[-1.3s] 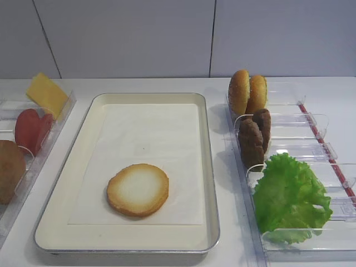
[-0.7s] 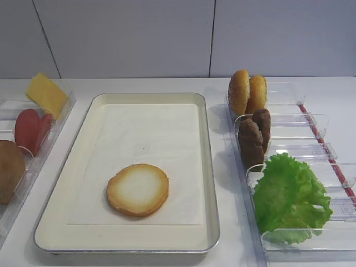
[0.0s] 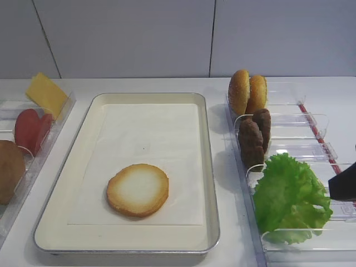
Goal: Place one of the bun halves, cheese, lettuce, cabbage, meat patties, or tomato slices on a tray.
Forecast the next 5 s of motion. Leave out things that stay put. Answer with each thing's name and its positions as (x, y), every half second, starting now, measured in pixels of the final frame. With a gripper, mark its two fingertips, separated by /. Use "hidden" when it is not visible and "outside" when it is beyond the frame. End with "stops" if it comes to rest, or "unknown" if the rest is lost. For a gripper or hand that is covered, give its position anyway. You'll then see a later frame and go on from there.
green lettuce leaf: (288, 195) (288, 195) (288, 195) (264, 161) (157, 155) (113, 166) (100, 172) (107, 176) (121, 181) (133, 186) (137, 187)
robot's right gripper: (342, 196)/outside (300, 185)/(325, 194) (272, 188)/(291, 194) (272, 168)/(273, 168) (166, 135)/(168, 136) (110, 153)/(111, 153) (108, 162)/(110, 163) (95, 164)/(96, 164) (138, 173)/(139, 173) (145, 174)/(146, 174) (148, 182)/(152, 182)

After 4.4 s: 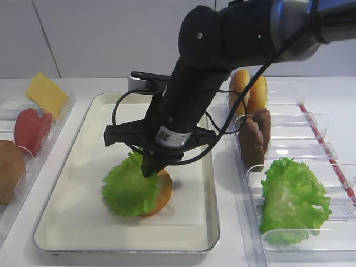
green lettuce leaf: (131, 185) (136, 187) (139, 188) stops
robot's right gripper: (144, 172)/(146, 172) (148, 181)/(149, 181) (153, 185)/(174, 183) (184, 156)/(207, 151) (201, 118)/(225, 112) (293, 93)/(317, 87) outside outside outside outside outside

